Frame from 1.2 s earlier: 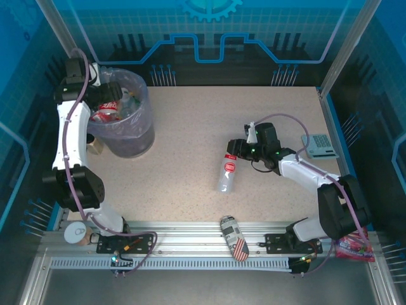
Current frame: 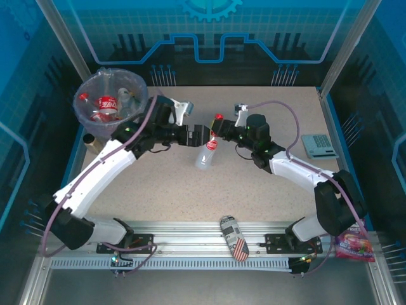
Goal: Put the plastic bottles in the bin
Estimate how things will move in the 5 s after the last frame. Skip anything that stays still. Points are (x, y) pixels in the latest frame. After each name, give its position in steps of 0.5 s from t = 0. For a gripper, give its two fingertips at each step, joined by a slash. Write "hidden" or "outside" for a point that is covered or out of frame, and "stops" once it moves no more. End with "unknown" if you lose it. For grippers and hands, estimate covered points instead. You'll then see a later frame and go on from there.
white plastic bottle with red cap: (209, 144) (204, 143) (200, 140) (186, 117) (141, 75) (98, 68) (82, 77) (84, 82) (93, 94) (99, 102) (100, 104)
clear Coca-Cola bottle: (107, 98) (107, 98) (107, 98) (107, 98) (107, 98) (107, 98) (107, 98) (110, 96) (113, 99) (115, 101) (116, 101)
robot's left gripper: (189, 133)/(209, 135) (196, 141)/(214, 142) (201, 140)/(213, 141) (188, 120)/(199, 120) (130, 61)/(144, 61) (84, 63)/(100, 60) (66, 74)/(81, 69) (70, 77)/(84, 70) (81, 94)/(95, 85) (77, 88)/(101, 77) (82, 89)/(103, 80)
robot's right gripper: (212, 122)/(218, 123) (208, 121)/(212, 122) (207, 121)/(212, 122) (215, 114)/(226, 116) (222, 128)/(234, 130) (223, 133)/(234, 134) (222, 135)/(233, 136) (222, 137)/(234, 137) stops

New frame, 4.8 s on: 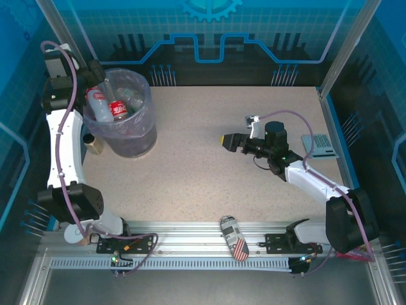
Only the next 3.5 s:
white plastic bottle with red cap: (98, 103) (102, 105) (101, 102) (101, 102) (102, 100) (103, 97) (104, 94) (105, 93)
bin with plastic liner: (119, 112) (119, 112) (119, 112) (119, 112) (120, 110) (120, 107) (121, 104) (121, 104)
clear Coca-Cola bottle: (115, 101) (118, 100) (118, 100) (118, 100) (119, 98) (119, 95) (120, 92) (121, 91)
clear bottle with green label: (131, 101) (132, 100) (132, 100) (132, 100) (132, 98) (133, 95) (134, 92) (134, 91)
clear bottle with red cap and label: hidden (100, 112) (100, 112) (100, 112) (100, 110) (102, 106) (102, 104) (103, 103)
robot's left gripper: (71, 78)/(95, 68) (89, 95)/(109, 86) (96, 85)/(125, 81) (140, 147)/(165, 152) (122, 150)/(146, 148) (126, 144)/(148, 143) (129, 140)/(151, 140) (129, 140)/(151, 139)
robot's right gripper: (221, 139)/(232, 139) (222, 140)/(233, 140) (224, 129)/(240, 127) (258, 125)/(280, 124) (264, 148)/(286, 146) (262, 144)/(284, 141) stops

